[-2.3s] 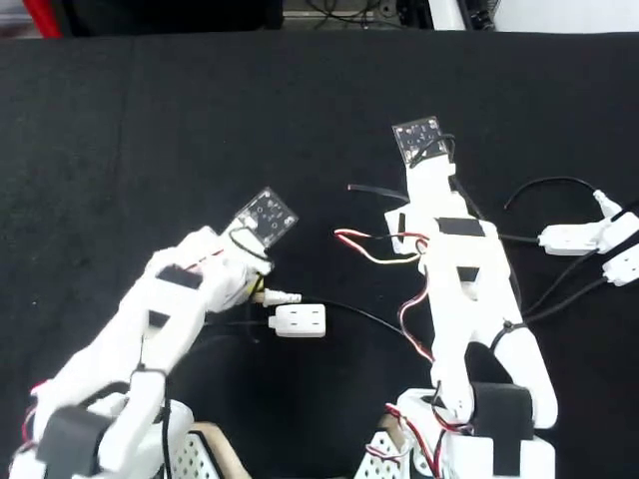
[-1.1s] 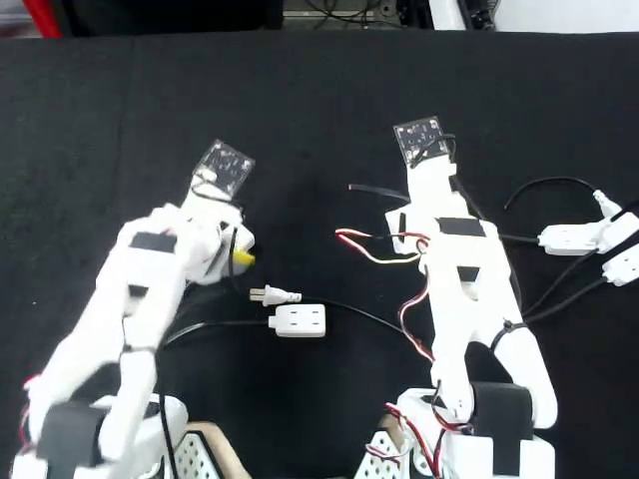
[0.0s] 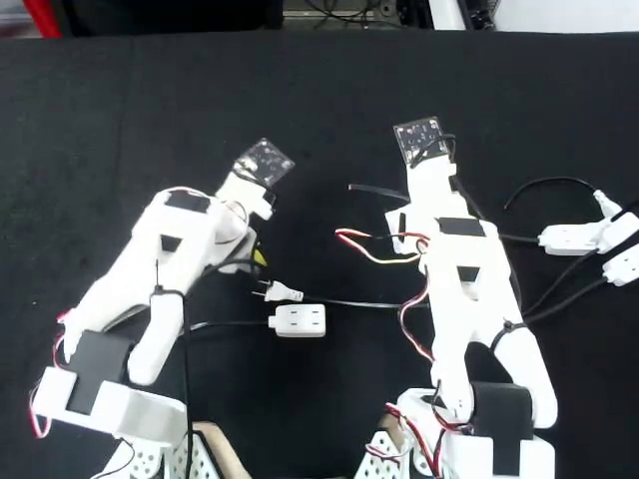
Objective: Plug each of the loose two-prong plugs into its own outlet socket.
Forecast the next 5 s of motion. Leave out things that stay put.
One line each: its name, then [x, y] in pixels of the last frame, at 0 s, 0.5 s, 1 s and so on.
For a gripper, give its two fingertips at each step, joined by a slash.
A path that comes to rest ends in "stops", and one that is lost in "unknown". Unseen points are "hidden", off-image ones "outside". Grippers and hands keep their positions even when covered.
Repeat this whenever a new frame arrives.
white outlet socket with black cord: [233, 250] [221, 244] [210, 238] [207, 236] [205, 235] [205, 234] [205, 233] [205, 233] [252, 260] [295, 263] [310, 261]
white two-prong plug with black cord: [429, 212] [429, 212] [429, 212] [429, 212] [429, 212] [429, 212] [429, 212] [429, 212] [435, 212] [444, 213] [452, 213]
left gripper: [266, 265]/[224, 237] [248, 259]/[212, 232] [230, 252]/[200, 227] [229, 249]/[197, 224] [231, 247]/[197, 222] [231, 246]/[197, 220] [225, 244]/[196, 219] [220, 242]/[196, 219] [268, 274]/[247, 245] [311, 277]/[291, 248] [326, 277]/[304, 246]
right gripper: [424, 217]/[443, 213] [424, 217]/[443, 213] [424, 217]/[443, 213] [424, 217]/[443, 213] [424, 217]/[443, 213] [424, 217]/[443, 213] [424, 217]/[443, 213] [424, 217]/[443, 213] [429, 217]/[448, 213] [438, 216]/[457, 213] [445, 216]/[464, 214]

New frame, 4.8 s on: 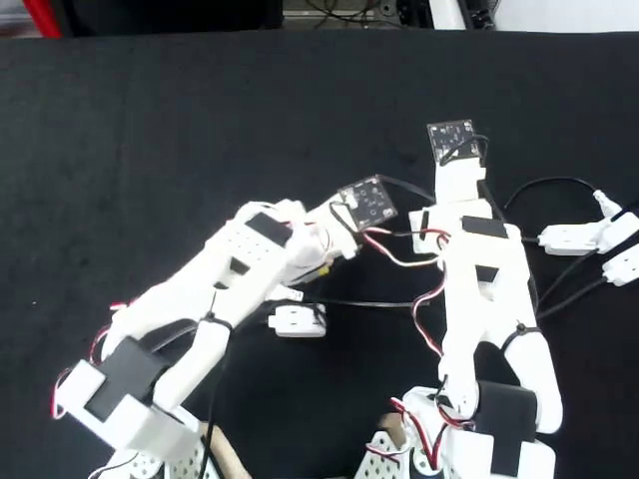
white outlet socket with black cord: [310, 261] [310, 261] [318, 252] [319, 250] [319, 250] [319, 251] [319, 251] [319, 251] [339, 248] [363, 244] [423, 233]
white two-prong plug with black cord: [452, 213] [452, 213] [451, 212] [425, 208] [355, 219] [335, 229] [335, 232] [336, 233] [357, 230] [383, 225] [443, 215]
left gripper: [324, 275]/[305, 246] [329, 278]/[304, 244] [301, 297]/[279, 259] [212, 324]/[192, 307] [156, 326]/[141, 322] [147, 325]/[133, 322] stops
right gripper: [445, 216]/[464, 214] [445, 216]/[464, 214] [444, 215]/[463, 213] [419, 214]/[438, 209] [349, 226]/[367, 217] [329, 234]/[346, 225] [328, 236]/[345, 227] [328, 237]/[345, 228] [349, 233]/[366, 225] [375, 229]/[393, 220] [435, 218]/[453, 211]

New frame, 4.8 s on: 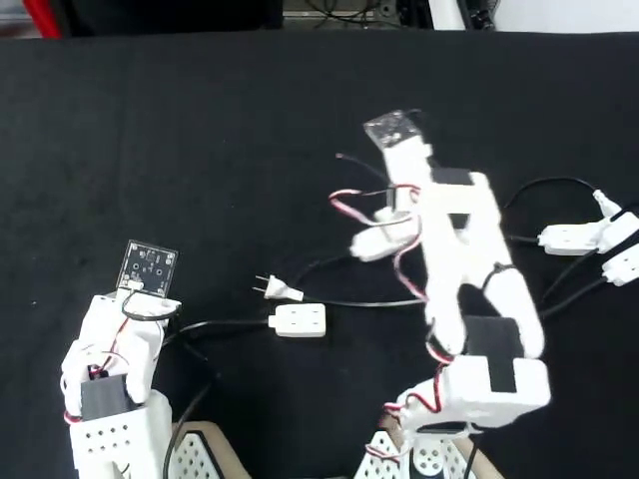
white outlet socket with black cord: [377, 242] [490, 221] [517, 219] [540, 218] stops
white two-prong plug with black cord: [398, 222] [509, 205] [537, 205] [559, 205] hidden hidden [561, 206] stops
right gripper: [390, 226]/[408, 218] [501, 208]/[519, 201] [528, 208]/[548, 201] [546, 207]/[572, 199] [520, 211]/[557, 195] [454, 255]/[476, 230] [388, 298]/[396, 264] [355, 314]/[357, 279] [349, 311]/[349, 277] [373, 274]/[381, 242] [311, 294]/[317, 262]

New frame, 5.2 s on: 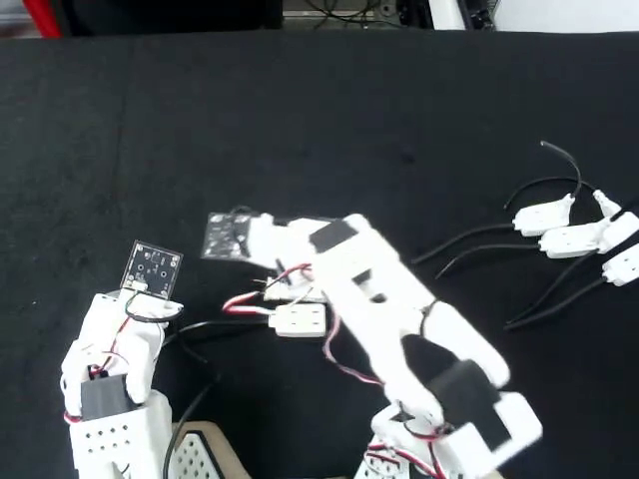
white two-prong plug with black cord: [279, 291] [277, 289] [277, 297] [277, 301] [277, 305] [282, 304] [307, 286] [332, 268] [339, 260] [342, 254] [343, 254]
white outlet socket with black cord: [299, 320] [299, 320] [299, 320] [301, 322] [304, 325] [307, 326] [310, 326] stops
right gripper: [287, 301]/[291, 269] [281, 298]/[284, 277] [281, 306]/[284, 287] [281, 310]/[284, 291] [281, 313]/[285, 295] [286, 313]/[290, 294] [312, 295]/[313, 276] [337, 277]/[336, 258] [354, 263]/[359, 242] [368, 249]/[382, 228] [376, 263]/[398, 248]

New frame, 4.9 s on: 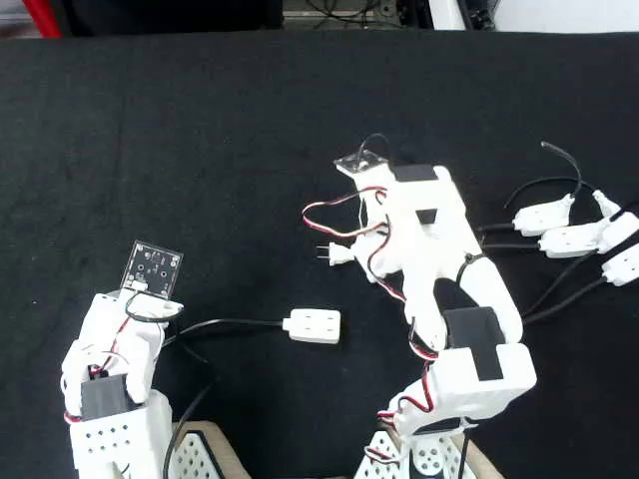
white two-prong plug with black cord: [342, 254] [343, 251] [343, 252] [343, 252] [336, 243] [334, 238] [331, 240] [348, 259] [376, 246] [390, 253] [390, 253]
right gripper: [369, 267]/[389, 249] [401, 244]/[434, 244] [401, 236]/[430, 249] [361, 241]/[386, 259] [341, 238]/[359, 255] [342, 235]/[354, 251] [341, 235]/[351, 250] [355, 241]/[367, 251] [373, 227]/[387, 229] [379, 238]/[394, 234] [379, 242]/[395, 235]

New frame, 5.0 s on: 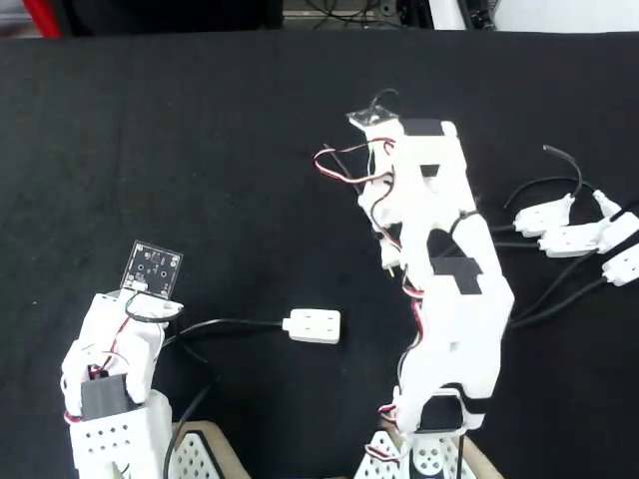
white two-prong plug with black cord: [390, 253] [394, 253] [394, 249] [378, 244] [372, 244] [377, 253] [373, 253] [363, 243] hidden [321, 212] [286, 227]
left gripper: [147, 325]/[133, 322] [147, 325]/[133, 322] [147, 325]/[133, 322] [147, 325]/[133, 322] [147, 325]/[133, 322] [147, 325]/[133, 322] [147, 325]/[133, 322] [147, 325]/[133, 322] [147, 325]/[133, 322] [158, 318]/[144, 314] [200, 280]/[186, 276]
right gripper: [379, 242]/[395, 235] [383, 245]/[399, 237] [382, 244]/[398, 235] [370, 237]/[392, 224] [371, 236]/[397, 221] [371, 249]/[394, 235] [363, 253]/[383, 240] [355, 245]/[372, 233] [344, 231]/[360, 221] [323, 216]/[340, 209] [277, 232]/[296, 221]

